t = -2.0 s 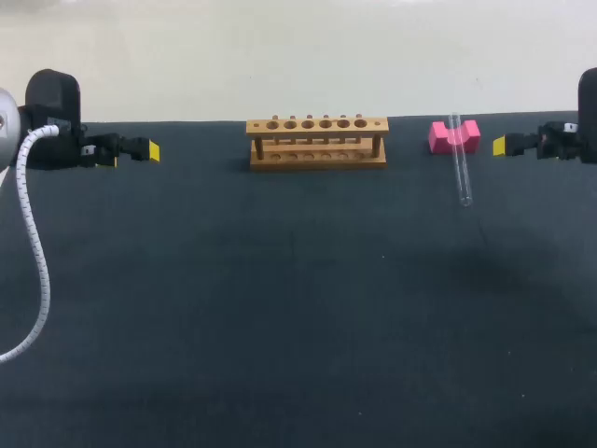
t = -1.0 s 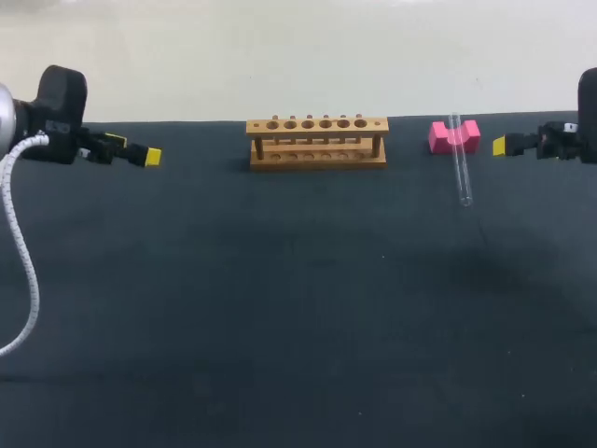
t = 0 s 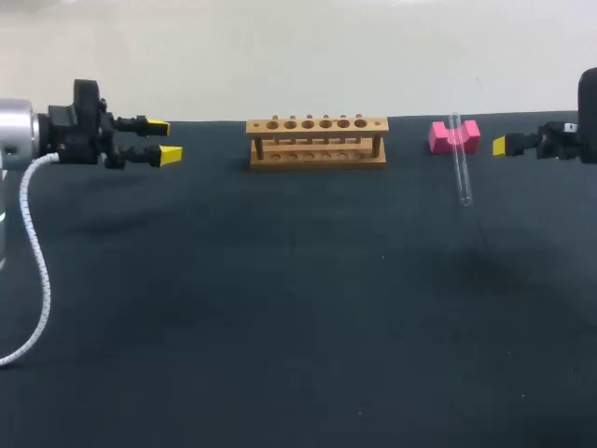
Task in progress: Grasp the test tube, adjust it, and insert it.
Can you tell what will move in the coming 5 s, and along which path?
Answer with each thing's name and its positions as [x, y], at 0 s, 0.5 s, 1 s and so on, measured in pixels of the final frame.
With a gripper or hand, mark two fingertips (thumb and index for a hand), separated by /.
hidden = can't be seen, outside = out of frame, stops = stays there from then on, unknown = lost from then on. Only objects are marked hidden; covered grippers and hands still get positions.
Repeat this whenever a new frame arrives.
left gripper: [181, 154]/[169, 129] [196, 151]/[185, 125] [200, 151]/[190, 125] stops
right gripper: [494, 147]/[550, 153] [494, 147]/[550, 153] [494, 147]/[550, 153] [494, 147]/[550, 152] [484, 145]/[540, 151] [459, 145]/[513, 149] [434, 144]/[486, 148] [419, 147]/[470, 150] [421, 152]/[469, 153] [429, 153]/[475, 154] [427, 154]/[473, 154]

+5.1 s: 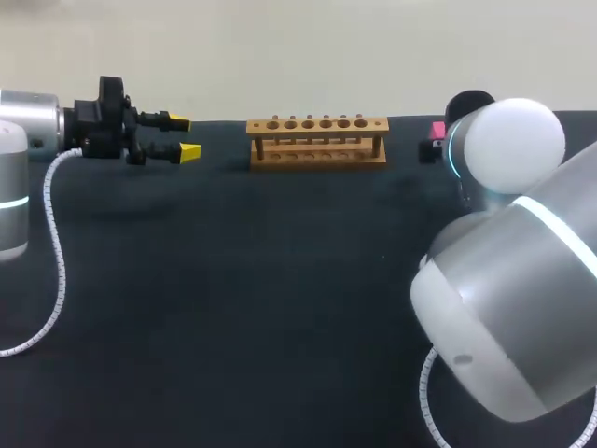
clear glass test tube: [461, 159] [461, 159] [461, 159] [461, 159] [461, 159] [461, 160] [462, 160] [462, 158] [461, 154] [456, 149] [445, 142]
right gripper: [426, 154]/[472, 154] [437, 156]/[480, 156] [436, 157]/[479, 156] [436, 158]/[479, 157] [439, 160]/[479, 158] [452, 160]/[469, 158] [455, 159]/[468, 157] [457, 157]/[467, 155] [456, 153]/[467, 152] [450, 147]/[461, 145] [438, 138]/[450, 137]

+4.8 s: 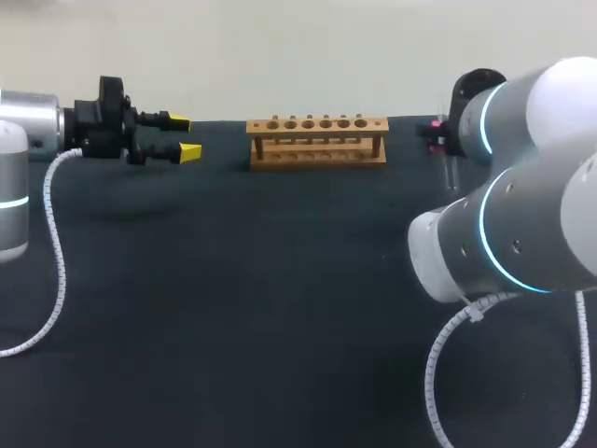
clear glass test tube: [448, 144] [440, 139] [428, 138] [416, 137] [375, 141] [338, 144] [334, 145] [333, 147] [334, 151] [334, 155] [333, 156]
right gripper: [441, 140]/[453, 139] [434, 134]/[446, 133] [422, 133]/[434, 133] [409, 133]/[423, 133] [369, 135]/[382, 135] [332, 137]/[345, 138] [327, 140]/[340, 141] [326, 142]/[340, 143] [328, 145]/[341, 145] stops

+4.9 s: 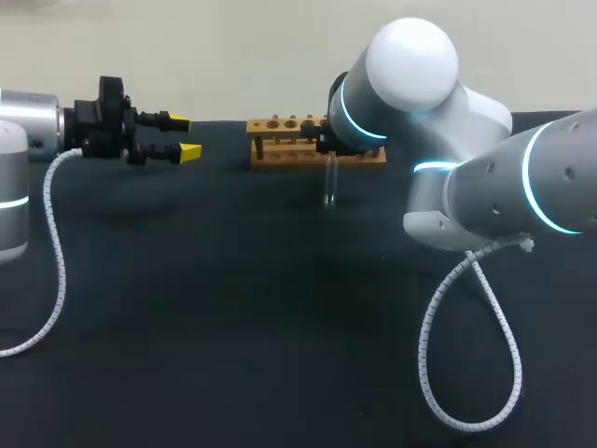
right gripper: [326, 147]/[340, 148] [325, 143]/[338, 144] [325, 137]/[338, 138] [328, 135]/[341, 137] [331, 139]/[344, 141] [332, 143]/[345, 145] [332, 144]/[345, 146] [332, 145]/[345, 146] [329, 149]/[342, 150] [324, 151]/[337, 151] [321, 150]/[334, 150]
human hand: outside outside outside outside [494, 117]/[478, 98] [410, 119]/[397, 102] outside outside outside outside outside

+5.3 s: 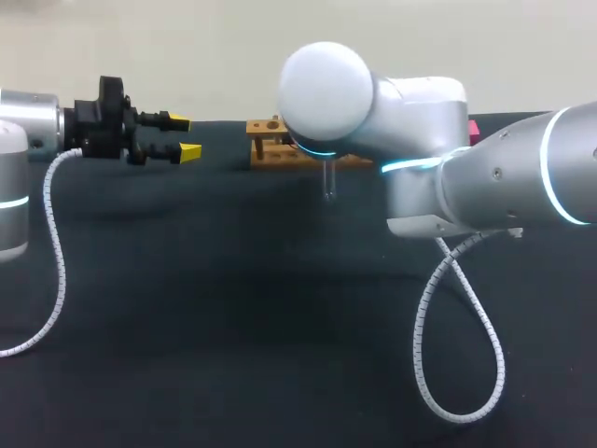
clear glass test tube: [328, 157] [330, 160] [330, 162] [329, 158] [324, 151] [318, 144] [323, 148] [328, 151] stops
right gripper: [322, 150]/[335, 150] [324, 153]/[337, 153] [324, 155]/[337, 155] [323, 151]/[336, 152] [318, 144]/[331, 145] [313, 138]/[326, 140] [318, 141]/[331, 143] [323, 144]/[336, 145] stops

